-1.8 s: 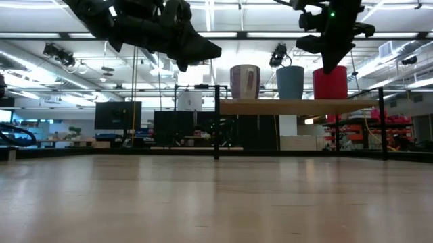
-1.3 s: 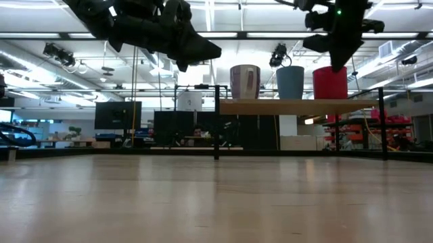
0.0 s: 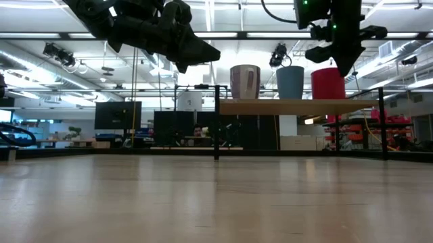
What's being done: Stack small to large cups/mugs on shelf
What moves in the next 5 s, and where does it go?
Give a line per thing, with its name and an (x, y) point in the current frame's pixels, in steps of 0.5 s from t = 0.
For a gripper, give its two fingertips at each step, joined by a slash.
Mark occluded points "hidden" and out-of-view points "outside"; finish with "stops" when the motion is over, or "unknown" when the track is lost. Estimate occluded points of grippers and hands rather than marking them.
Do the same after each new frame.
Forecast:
robot's right gripper: (344, 76)/(344, 76) (342, 76)/(342, 76) (342, 77)/(342, 77) (334, 59)/(334, 59) (308, 47)/(308, 47) (309, 63)/(309, 63) (306, 67)/(306, 67) (303, 75)/(303, 75) (307, 61)/(307, 61) (297, 22)/(298, 22) outside

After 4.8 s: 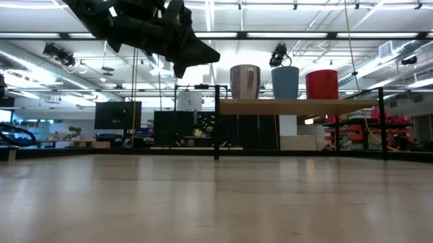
robot's left gripper: (219, 61)/(220, 59) (219, 61)/(219, 59) (214, 40)/(213, 37) outside outside outside outside outside outside outside outside

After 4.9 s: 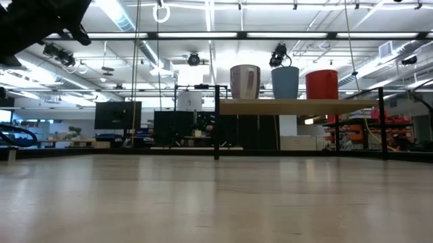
robot's left gripper: outside (105, 9)/(103, 6) (110, 18)/(108, 16) (114, 30)/(113, 28) (120, 49)/(119, 47) (120, 75)/(121, 73) stops
robot's right gripper: outside outside outside outside (337, 33)/(337, 34) (332, 58)/(332, 58) stops

